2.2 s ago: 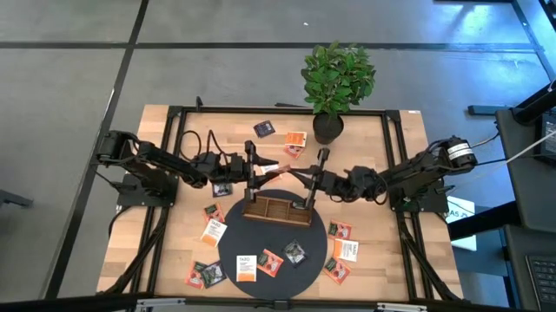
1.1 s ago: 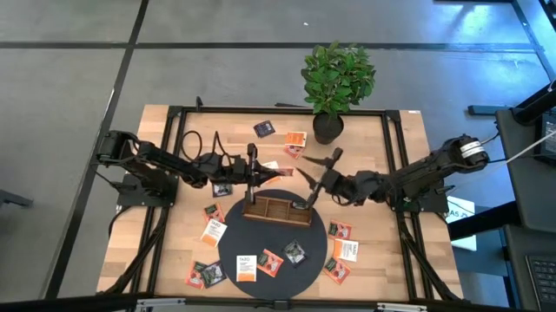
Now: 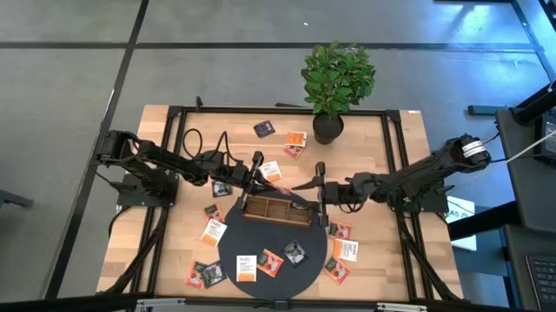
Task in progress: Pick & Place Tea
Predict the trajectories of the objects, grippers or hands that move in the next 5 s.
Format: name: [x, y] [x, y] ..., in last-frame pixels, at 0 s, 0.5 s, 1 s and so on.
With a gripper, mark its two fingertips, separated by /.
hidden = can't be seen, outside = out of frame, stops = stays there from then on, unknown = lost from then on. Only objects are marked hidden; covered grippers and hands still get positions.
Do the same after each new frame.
red tea packet: [282, 190] [282, 189] [282, 188] [282, 188] [283, 191] [284, 194] [284, 196] [283, 199] [282, 202] stops
robot's left gripper: [278, 189]/[278, 189] [278, 189]/[278, 189] [278, 189]/[278, 189] [278, 189]/[278, 189] [281, 186]/[281, 186] [284, 188]/[284, 188] [282, 196]/[282, 196] [280, 202]/[280, 202] stops
robot's right gripper: [291, 200]/[291, 189] [283, 199]/[283, 188] [282, 191]/[282, 188] [282, 193]/[282, 186] [303, 198]/[302, 184] [318, 202]/[319, 190] [320, 193]/[323, 181] stops

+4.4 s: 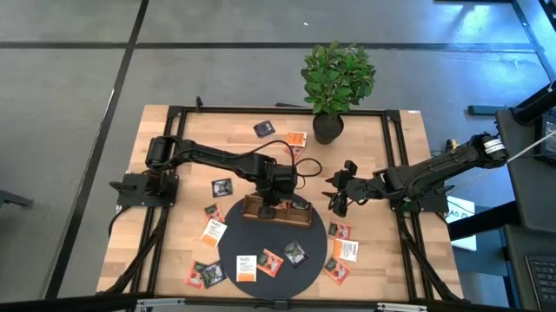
robot's left gripper: [277, 205]/[277, 205] [278, 203]/[277, 203] [278, 197]/[278, 201] [278, 193]/[278, 197] [291, 197]/[290, 202] [286, 215]/[283, 219] stops
robot's right gripper: [322, 193]/[326, 182] [322, 193]/[326, 182] [322, 193]/[326, 182] [322, 193]/[326, 182] [329, 215]/[329, 204] [336, 226]/[333, 215] [334, 226]/[331, 215] stops

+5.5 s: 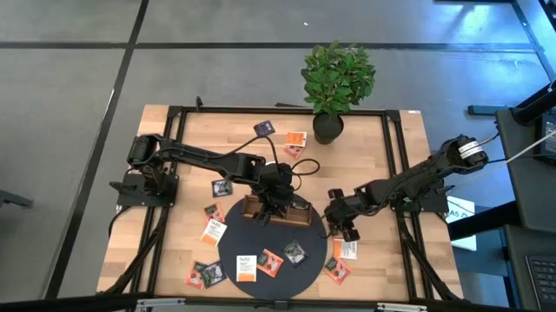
red tea packet: [339, 227] [339, 227] [339, 227] [339, 225] [330, 205] [322, 185] [306, 179] [301, 177] [297, 175] [295, 175] [290, 184]
robot's left gripper: [285, 213]/[283, 218] [285, 213]/[283, 217] [286, 213]/[283, 217] [286, 213]/[283, 217] [289, 210]/[286, 214] [293, 177]/[292, 182] [291, 177]/[290, 182] [291, 174]/[290, 179] [291, 170]/[291, 176] [291, 173]/[291, 173] [280, 178]/[280, 178]
robot's right gripper: [331, 227]/[328, 220] [331, 227]/[328, 220] [329, 225]/[328, 222] [330, 220]/[330, 219] [324, 196]/[325, 196] [324, 174]/[324, 174] [308, 170]/[308, 170] [304, 168]/[304, 168] [300, 169]/[300, 169] [299, 171]/[299, 170] [305, 176]/[308, 172]

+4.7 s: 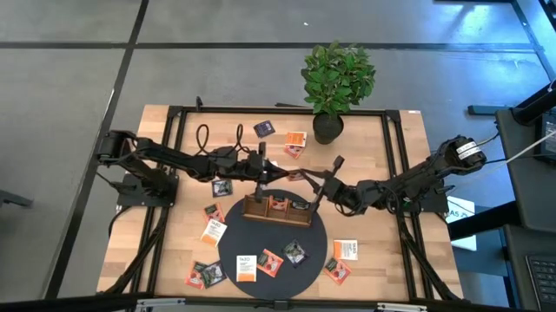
red tea packet: [295, 175] [288, 190] [283, 201] [283, 201] [282, 202] [282, 200] [282, 199] [282, 199] [282, 199] [281, 201] [281, 204]
robot's left gripper: [290, 173]/[290, 173] [278, 190]/[278, 190] [277, 197]/[277, 197] [277, 197]/[277, 197] [276, 198]/[276, 198] [277, 197]/[277, 197] [277, 195]/[277, 195] [277, 195]/[277, 195] [277, 195]/[277, 195] [277, 198]/[277, 198] [279, 203]/[279, 203]
robot's right gripper: [299, 172]/[301, 170] [301, 188]/[303, 184] [298, 198]/[299, 195] [294, 206]/[296, 195] [290, 204]/[289, 191] [287, 202]/[286, 193] [286, 194]/[286, 191] [286, 194]/[286, 192] [289, 198]/[289, 187] [306, 201]/[307, 188] [307, 200]/[309, 188]

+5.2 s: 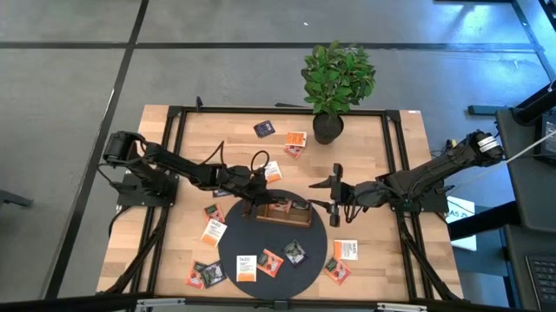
robot's right gripper: [307, 200]/[309, 188] [308, 201]/[309, 188] [308, 201]/[310, 188] [309, 201]/[310, 188] [321, 226]/[318, 215] [340, 241]/[345, 233] [348, 249]/[353, 240] [351, 243]/[352, 239] [351, 242]/[352, 240] [351, 240]/[351, 239] [344, 233]/[344, 233]

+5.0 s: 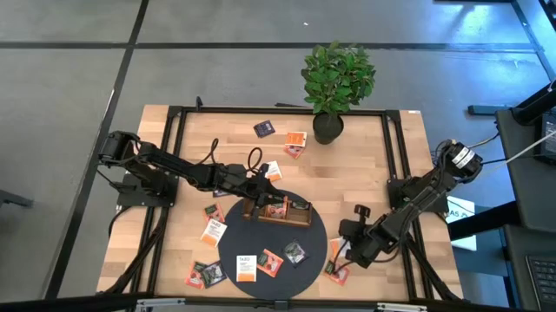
white and orange Tazo tea packet: [342, 247] [342, 247] [341, 247] [339, 241] [336, 235] [333, 229] [306, 212] [291, 204] [287, 200] [285, 199] [285, 196]
robot's right gripper: [343, 233]/[343, 233] [350, 249]/[350, 246] [348, 249]/[354, 244] [351, 247]/[355, 243] [355, 241]/[356, 241] [341, 217]/[341, 216] [308, 204]/[308, 204] [295, 195]/[295, 195] [292, 191]/[292, 191] stops

